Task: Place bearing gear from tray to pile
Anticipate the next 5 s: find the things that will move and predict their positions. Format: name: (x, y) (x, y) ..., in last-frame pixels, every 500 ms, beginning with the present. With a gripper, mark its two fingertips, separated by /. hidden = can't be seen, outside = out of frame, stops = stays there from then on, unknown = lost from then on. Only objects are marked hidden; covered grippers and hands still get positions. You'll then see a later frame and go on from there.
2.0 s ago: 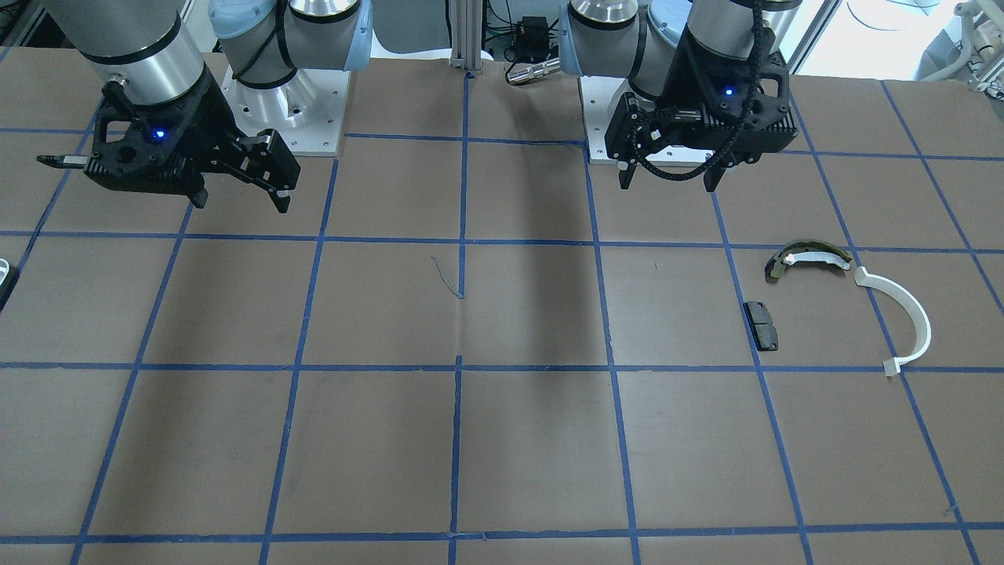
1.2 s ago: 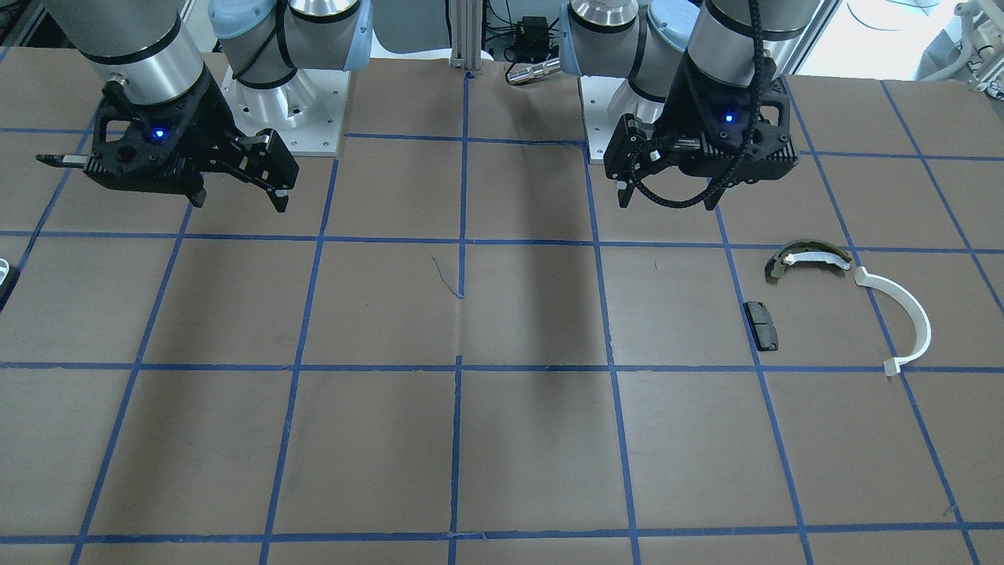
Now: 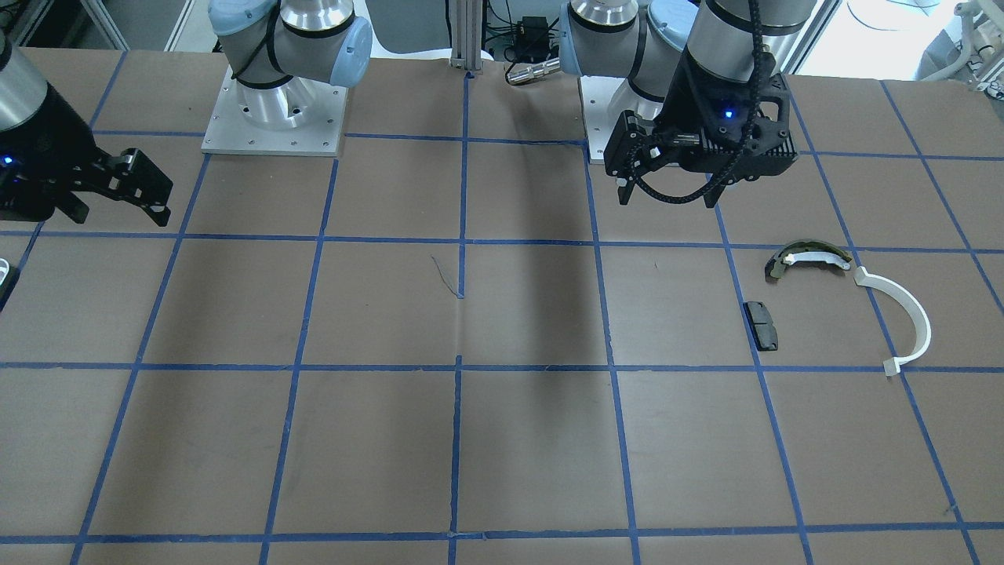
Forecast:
robot's right gripper: (162, 225)/(86, 221) (54, 255)/outside outside outside outside outside outside outside outside outside outside

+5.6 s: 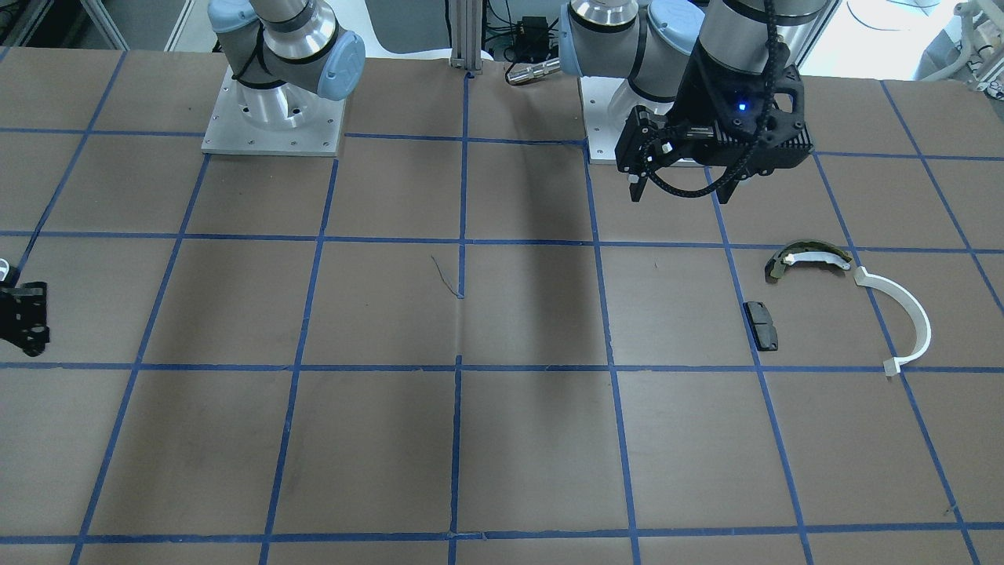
robot's left gripper: (715, 200)/(636, 199) (716, 199)/(637, 198) (716, 199)/(637, 198) (716, 199)/(637, 198) (716, 199)/(638, 198) (715, 199)/(637, 198) (706, 218)/(630, 217) (636, 285)/(570, 288) (564, 309)/(506, 311) (532, 322)/(477, 323) (509, 321)/(455, 320)
robot's right gripper: (41, 341)/(24, 344) (220, 350)/(205, 352) (382, 323)/(369, 323) (460, 311)/(447, 311) (482, 299)/(470, 300) (491, 304)/(453, 305) (406, 342)/(345, 343) (231, 350)/(167, 347) (70, 323)/(1, 327) outside outside

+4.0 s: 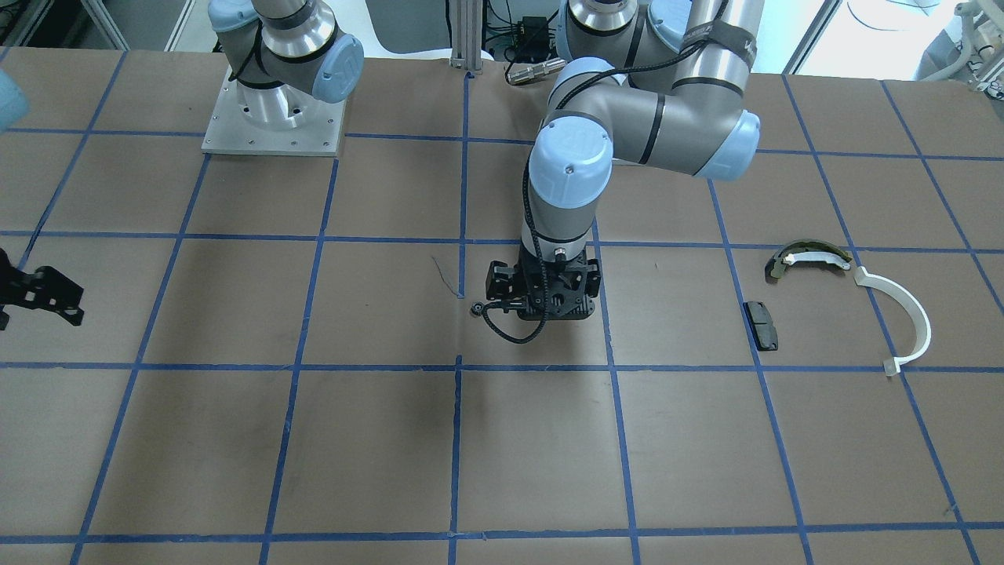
robot's left gripper: (568, 308)/(510, 310) (533, 321)/(479, 323) (510, 321)/(456, 321) (506, 316)/(456, 315) (496, 316)/(462, 314) (486, 315)/(473, 315) (505, 316)/(492, 316) (614, 331)/(599, 332) (746, 333)/(731, 334) (844, 321)/(829, 320) (864, 328)/(848, 328)
robot's right gripper: (80, 325)/(10, 329) outside outside outside outside outside outside outside (8, 363)/outside (183, 380)/(165, 381) (354, 367)/(338, 365)

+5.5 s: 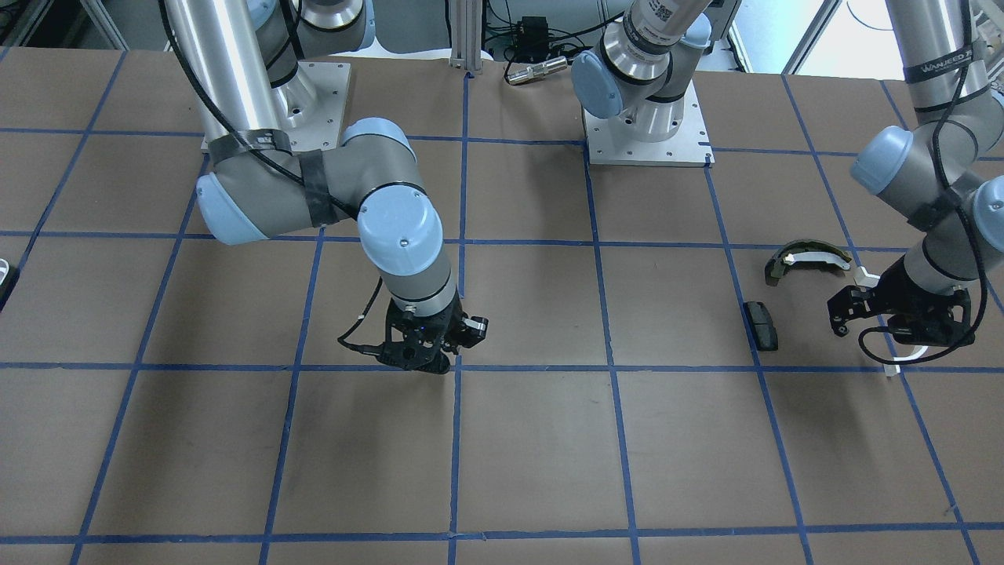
robot's left gripper: (887, 328)/(833, 325) (875, 308)/(819, 305) (801, 305)/(743, 308) (734, 310)/(680, 318) (662, 324)/(608, 334) (553, 338)/(502, 349) (496, 329)/(448, 336) (490, 326)/(449, 331) (477, 329)/(463, 330) (524, 341)/(509, 342) (669, 349)/(653, 349)
robot's right gripper: (456, 349)/(441, 346) (481, 325)/(467, 323) (482, 330)/(437, 323) (384, 345)/(323, 339) (298, 286)/(227, 284) (282, 236)/(207, 234) (276, 232)/(201, 229) stops

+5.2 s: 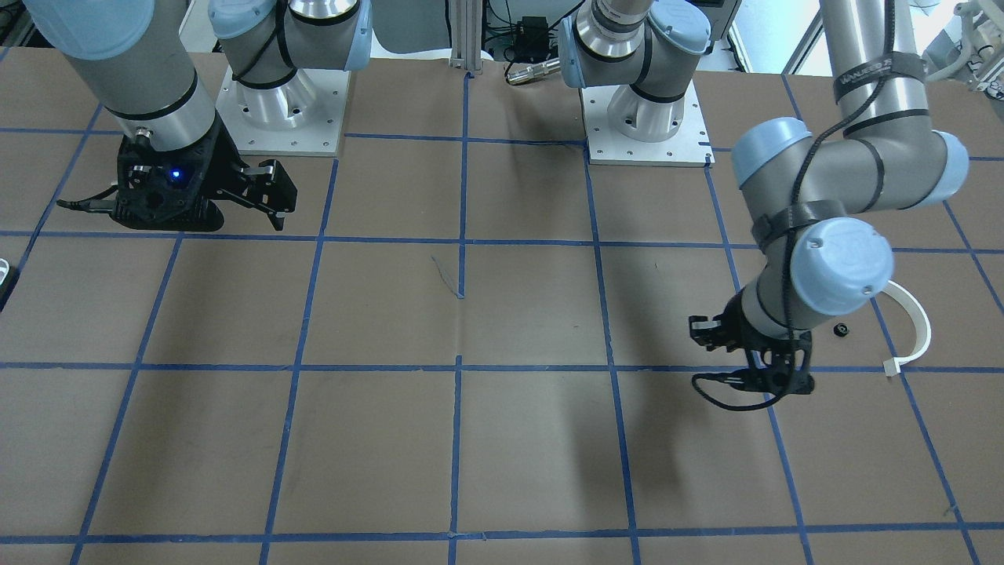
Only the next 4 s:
robot's left gripper: (721, 347)/(706, 346) (824, 347)/(810, 345) (832, 342)/(817, 341) (856, 338)/(810, 335) (841, 312)/(781, 313) (753, 263)/(683, 266) (702, 218)/(627, 217) (700, 198)/(627, 199) (700, 196)/(627, 197)
robot's right gripper: (277, 228)/(201, 225) (276, 228)/(200, 226) (272, 231)/(195, 228) (267, 233)/(189, 230) (258, 230)/(176, 226) (264, 218)/(183, 215) (276, 210)/(198, 208) stops

